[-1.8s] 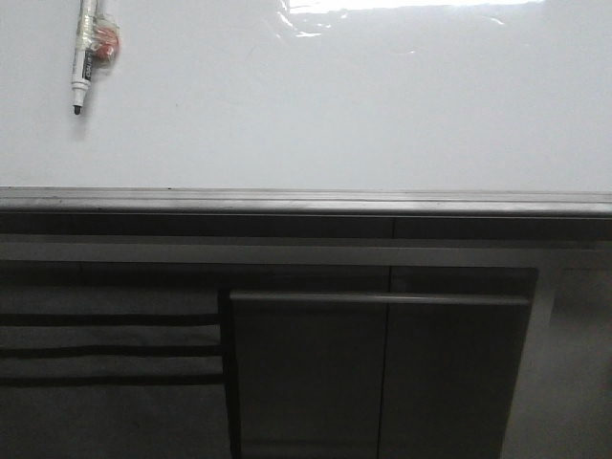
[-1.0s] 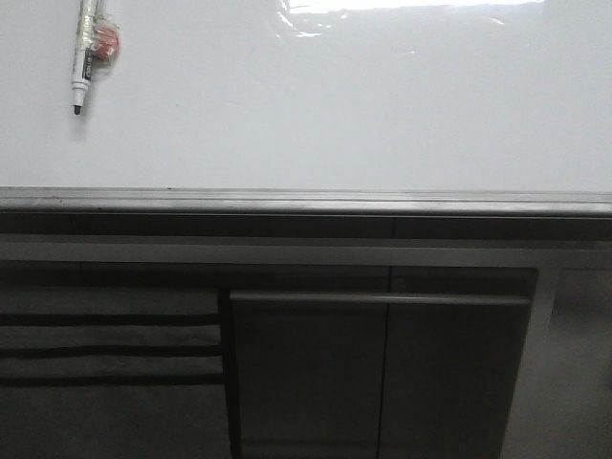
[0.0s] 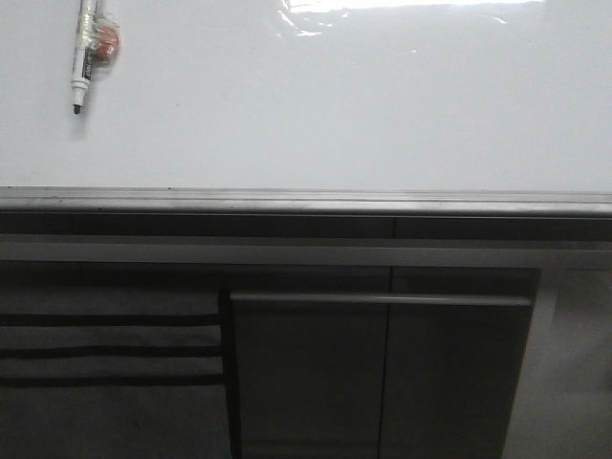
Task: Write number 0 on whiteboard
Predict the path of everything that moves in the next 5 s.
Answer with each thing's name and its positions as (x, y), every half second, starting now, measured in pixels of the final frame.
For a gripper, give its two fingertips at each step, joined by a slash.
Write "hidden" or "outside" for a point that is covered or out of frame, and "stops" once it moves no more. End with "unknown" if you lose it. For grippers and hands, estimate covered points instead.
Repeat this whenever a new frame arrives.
whiteboard marker with taped red magnet: (87, 40) (87, 40) (87, 40) (87, 40) (87, 40) (87, 40) (108, 49) (151, 75) (260, 132) (269, 121) (271, 101)
left gripper: outside outside outside outside (78, 62)/(13, 67) (127, 77)/(69, 77) (117, 80)/(88, 78) (144, 125)/(117, 109) (220, 212)/(191, 172) (224, 199)/(196, 161) (228, 180)/(199, 142)
right gripper: outside outside outside outside outside outside outside outside (543, 94)/(579, 24) (371, 136)/(381, 38) (331, 107)/(349, 24)

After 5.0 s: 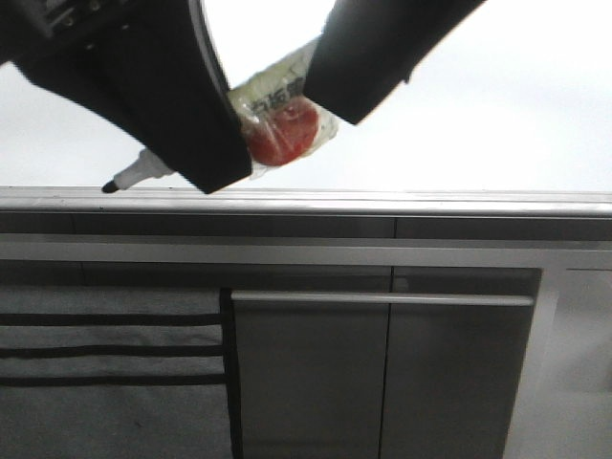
whiteboard marker with taped red magnet: (271, 101) (281, 97) (288, 92) (288, 91) (290, 90) (296, 85) (421, 21) (547, 50) (510, 62) (443, 61) (467, 73)
left gripper: (228, 180)/(199, 142) (237, 178)/(208, 139) (243, 175)/(214, 136) (244, 174)/(215, 135) (246, 173)/(217, 134) (225, 173)/(205, 125) (85, 58)/(63, 33) outside outside outside outside
right gripper: (331, 107)/(349, 24) (338, 82)/(353, 20) (369, 65)/(373, 14) (362, 81)/(370, 28) (359, 87)/(368, 39) (365, 80)/(372, 39) outside (602, 63)/(606, 44) (535, 60)/(542, 46) (463, 53)/(475, 50) (489, 62)/(503, 61)

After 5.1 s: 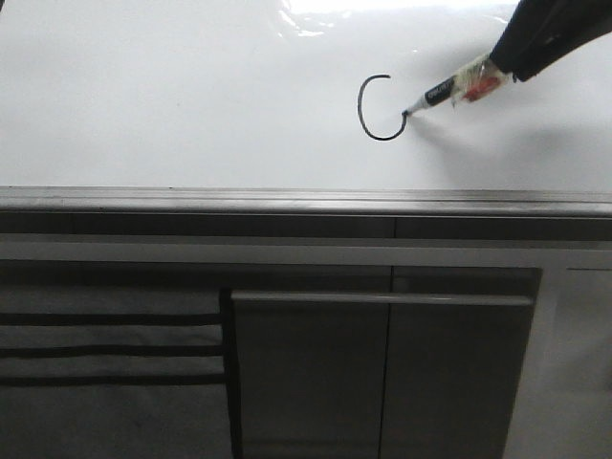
whiteboard marker with taped red magnet: (476, 77) (470, 51) (463, 26) (457, 0) (432, 0) (432, 0) (406, 0) hidden (117, 33) (127, 52) (120, 73)
left gripper: outside outside outside (296, 136)/(268, 67) (363, 105)/(320, 33) (348, 78)/(320, 24) (338, 65)/(311, 14) (117, 9)/(91, 4) (145, 80)/(113, 97) (151, 99)/(120, 113) (78, 116)/(19, 105)

